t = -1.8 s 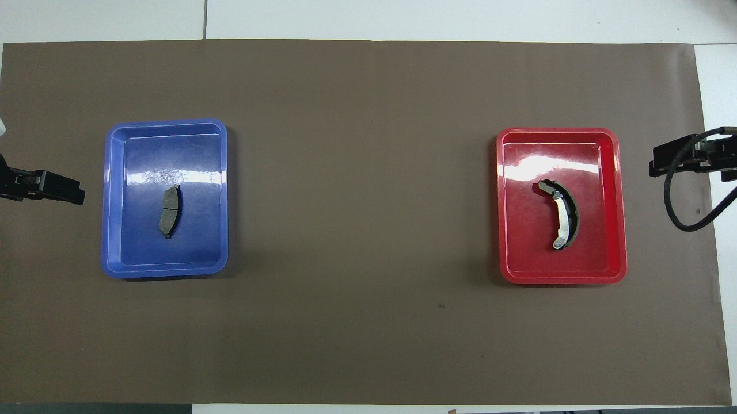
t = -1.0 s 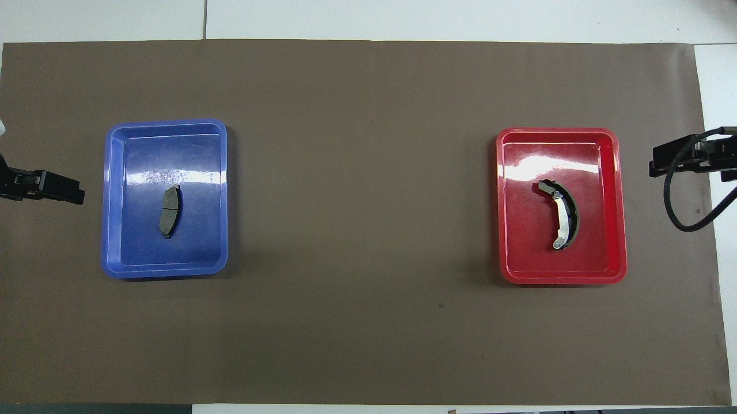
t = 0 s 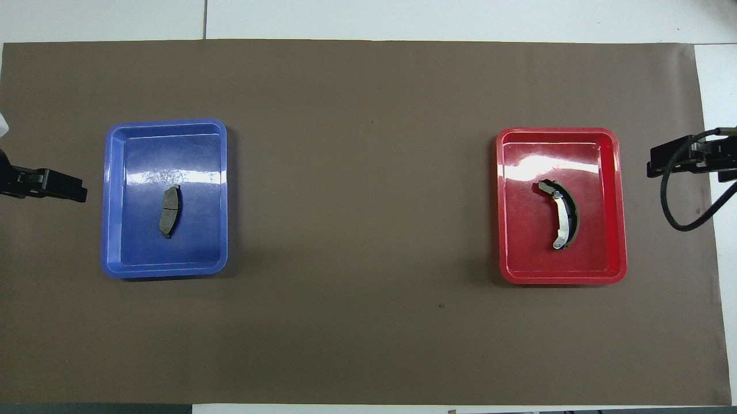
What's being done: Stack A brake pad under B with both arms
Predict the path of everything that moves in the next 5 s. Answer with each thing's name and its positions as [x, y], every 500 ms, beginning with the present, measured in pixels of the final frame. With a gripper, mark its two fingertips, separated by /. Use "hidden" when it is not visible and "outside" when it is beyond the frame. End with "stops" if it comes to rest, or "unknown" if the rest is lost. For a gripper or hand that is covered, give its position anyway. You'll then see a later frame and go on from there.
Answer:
flat dark brake pad: [170, 212] [170, 212] [170, 212] [170, 212] [170, 201] [170, 190] [257, 197] hidden hidden [352, 200] [352, 200]
curved silver and black brake shoe: [560, 214] [560, 214] [560, 214] [560, 214] [559, 214] [557, 215] [564, 202] [554, 194] [541, 193] [515, 194] [447, 197]
robot's left gripper: [78, 193]/[21, 191] [114, 185]/[62, 181] [165, 197]/[123, 193] [184, 212]/[147, 207] [177, 207]/[160, 205] [178, 187]/[159, 186] [264, 188]/[245, 190] [343, 194]/[325, 195] [364, 195]/[339, 196] [313, 175]/[269, 178] [185, 171]/[135, 171]
robot's right gripper: [721, 173]/[653, 170] [681, 172]/[622, 168] [612, 195]/[566, 200] [591, 201]/[551, 209] [585, 208]/[548, 216] [573, 215]/[552, 220] [576, 206]/[557, 207] [568, 195]/[548, 197] [559, 194]/[540, 197] [534, 195]/[514, 197] [447, 199]/[427, 199]

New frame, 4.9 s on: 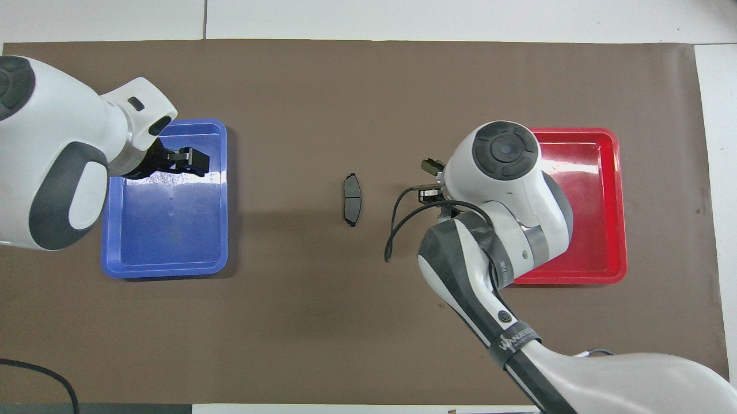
curved silver and black brake shoe: [447, 197] hidden hidden hidden hidden hidden hidden hidden [354, 199] stops
robot's left gripper: [198, 169]/[148, 169] [119, 184]/[63, 180] [89, 188]/[31, 185] [81, 192]/[24, 189] stops
robot's right gripper: [461, 201]/[440, 201] [397, 200]/[378, 199] [383, 201]/[364, 200] [374, 204]/[356, 203] [374, 203]/[355, 202] [373, 202]/[354, 202] [381, 201]/[345, 200] [433, 164]/[389, 156] [577, 148]/[524, 137] [691, 163]/[630, 152] [721, 181]/[654, 175]

